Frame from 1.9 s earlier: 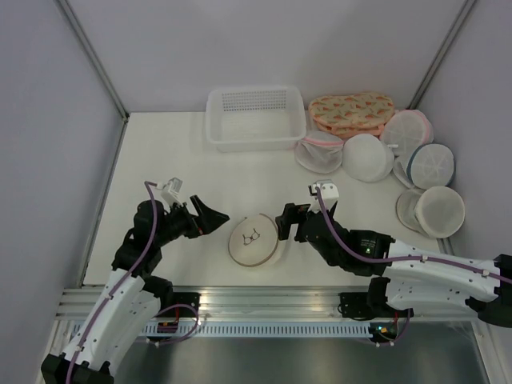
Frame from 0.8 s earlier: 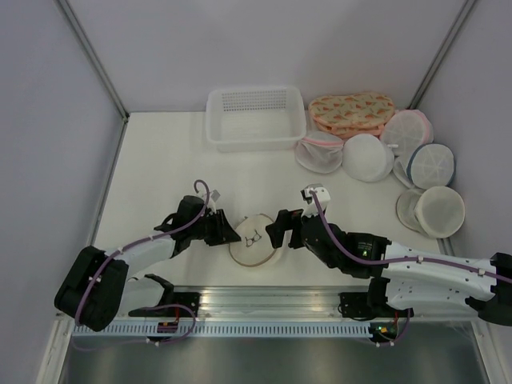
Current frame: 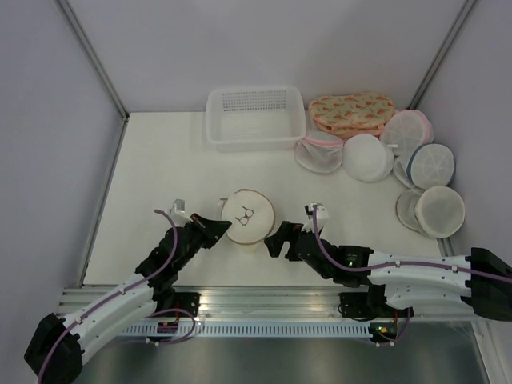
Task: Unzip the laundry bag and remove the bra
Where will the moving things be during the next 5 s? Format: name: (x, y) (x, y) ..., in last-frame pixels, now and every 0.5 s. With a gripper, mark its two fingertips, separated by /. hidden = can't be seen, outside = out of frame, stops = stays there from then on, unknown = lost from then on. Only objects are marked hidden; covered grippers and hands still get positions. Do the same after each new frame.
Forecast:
round cream mesh laundry bag with brown zipper: (248, 218) (254, 218) (256, 215) (258, 217) (260, 220) (262, 217) (263, 230) (264, 242) (269, 247) (261, 236) (246, 220)
robot's left gripper: (229, 222)/(229, 222) (237, 223)/(237, 223) (239, 219)/(239, 219) (239, 219)/(239, 219) (241, 224)/(241, 224) (238, 231)/(246, 225) (234, 227)/(249, 227) (233, 225)/(251, 235) (256, 242)/(256, 242) (248, 238)/(248, 238) (232, 224)/(232, 224)
robot's right gripper: (265, 240)/(289, 240) (255, 232)/(269, 237) (250, 239)/(261, 246) (249, 242)/(261, 249) (250, 237)/(262, 244) (263, 230)/(263, 230) (273, 235)/(273, 235) (276, 252)/(276, 252) (277, 262)/(277, 262) (277, 240)/(292, 233) (267, 237)/(282, 231)

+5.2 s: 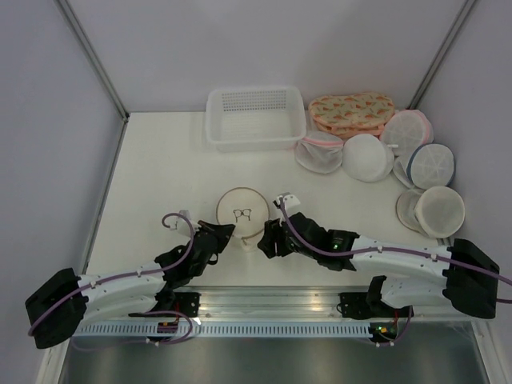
round cream mesh laundry bag with brown zipper: (243, 218) (243, 218) (246, 218) (248, 218) (248, 223) (265, 217) (262, 226) (248, 232) (263, 223) stops
robot's left gripper: (232, 225)/(232, 225) (234, 225)/(234, 225) (237, 225)/(237, 225) (239, 225)/(239, 225) (234, 231)/(234, 231) (246, 217)/(259, 218) (235, 230)/(257, 226) (223, 241)/(240, 229) (222, 249)/(239, 236) (232, 248)/(248, 235) (231, 242)/(245, 230)
robot's right gripper: (259, 244)/(273, 238) (240, 246)/(252, 240) (244, 245)/(248, 243) (253, 242)/(253, 242) (283, 237)/(283, 237) (292, 239)/(292, 239) (271, 254)/(271, 254) (266, 250)/(266, 250) (287, 234)/(287, 234) (255, 259)/(255, 259) (251, 258)/(251, 258)

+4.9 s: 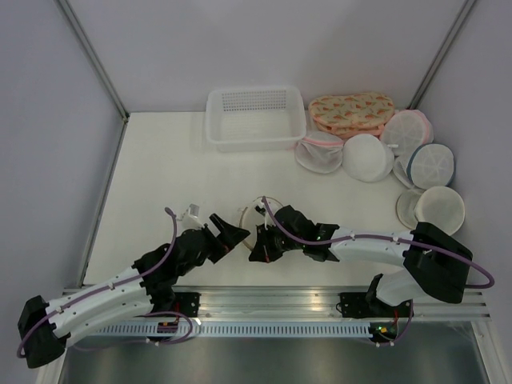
round cream mesh laundry bag with brown zipper: (263, 225) (263, 225) (260, 223) (259, 219) (273, 206) (265, 210) (263, 214) (262, 214) (266, 208) (268, 206) (264, 210)
robot's left gripper: (233, 244)/(248, 232) (244, 238)/(256, 233) (249, 230)/(249, 230) (248, 227)/(248, 227) (246, 206)/(265, 204) (240, 224)/(258, 218) (250, 231)/(256, 229) (249, 225)/(249, 225) (252, 215)/(252, 215) (232, 206)/(251, 201) (239, 230)/(256, 221)
robot's right gripper: (250, 258)/(250, 258) (251, 257)/(251, 257) (266, 249)/(266, 249) (290, 232)/(290, 232) (296, 231)/(296, 231) (268, 243)/(268, 243) (254, 246)/(254, 246) (286, 239)/(286, 239) (292, 232)/(292, 232) (279, 239)/(279, 239) (257, 244)/(257, 244)

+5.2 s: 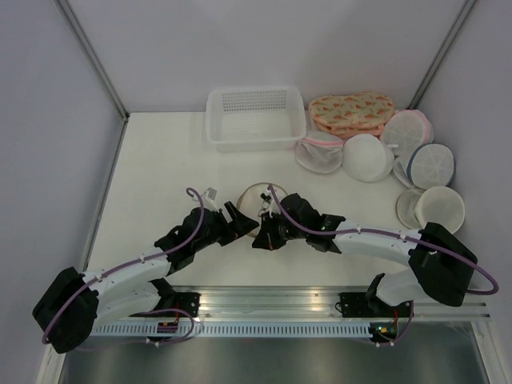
round cream mesh laundry bag with brown zipper: (263, 211) (262, 214) (266, 214) (279, 218) (281, 217) (282, 218) (283, 218) (287, 219) (295, 222) (306, 224) (319, 228)
robot's left gripper: (242, 231)/(257, 223) (250, 225)/(250, 225) (241, 227)/(257, 219) (228, 225)/(248, 217) (251, 217)/(263, 215) (268, 219)/(268, 219) (265, 216)/(265, 216) (264, 219)/(264, 219) (261, 220)/(261, 220) (261, 221)/(261, 221) (286, 192)/(293, 193)
robot's right gripper: (254, 245)/(254, 245) (269, 243)/(269, 243) (294, 236)/(294, 236) (314, 237)/(314, 237) (310, 237)/(310, 237) (309, 236)/(311, 235) (287, 215)/(311, 211) (261, 212)/(283, 207) (295, 208)/(319, 206) (328, 204)/(356, 206) (336, 204)/(367, 209)

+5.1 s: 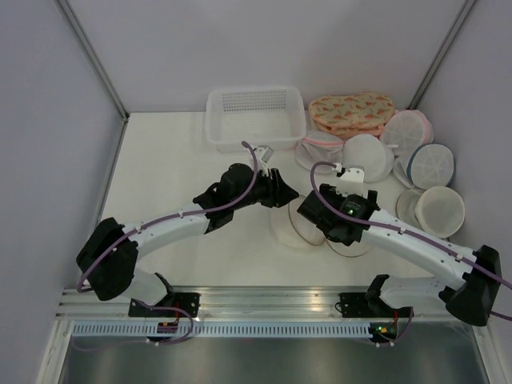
round cream mesh laundry bag with brown zipper: (320, 228) (319, 228) (310, 233) (307, 234) (307, 234) (294, 229) (292, 250) (293, 264) (292, 272) (290, 268) (289, 268)
white fabric bra: (304, 223) (299, 224) (290, 230) (287, 232) (286, 231) (282, 227) (272, 242) (271, 234) (277, 188) (276, 119) (266, 103)
robot's left gripper: (290, 193)/(298, 195) (281, 221)/(281, 221) (266, 234)/(266, 234) (265, 233)/(265, 233) (265, 234)/(265, 234) (265, 232)/(265, 232) (261, 233)/(261, 233) (261, 233)/(261, 233) (258, 234)/(258, 234) (253, 235)/(253, 235) (249, 235)/(249, 235)
robot's right gripper: (335, 206)/(366, 211) (311, 215)/(340, 218) (280, 225)/(294, 225) (275, 235)/(292, 232) (286, 232)/(286, 232) (282, 225)/(282, 225) (269, 250)/(269, 250) (278, 230)/(278, 230) (291, 175)/(291, 175) (283, 105)/(283, 105) (270, 88)/(270, 88)

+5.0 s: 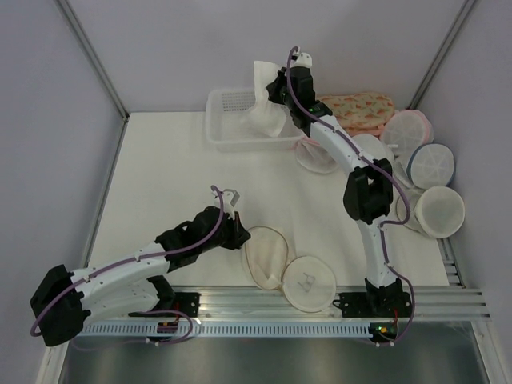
round cream mesh laundry bag with brown zipper: (290, 268) (288, 268) (287, 268) (284, 264) (266, 251) (265, 249) (267, 249) (272, 247) (286, 236) (274, 227) (275, 228)
white fabric bra: (266, 102) (263, 113) (255, 128) stops
robot's left gripper: (249, 235)/(249, 235) (246, 236)/(246, 236) (245, 235)/(245, 235) (240, 232)/(240, 232) (216, 224)/(216, 224) (217, 226)/(217, 226) (218, 228)/(218, 228) (224, 232)/(224, 232) (223, 232)/(241, 224) (207, 235)/(226, 226) (203, 236)/(223, 227)
robot's right gripper: (271, 87)/(271, 87) (267, 92)/(283, 99) (295, 93)/(321, 100) (309, 206)/(334, 209) (304, 239)/(329, 241) (301, 261)/(315, 262) (312, 264)/(321, 265) (323, 256)/(323, 256) (343, 222)/(343, 222) (297, 201)/(297, 201) (250, 248)/(272, 232)

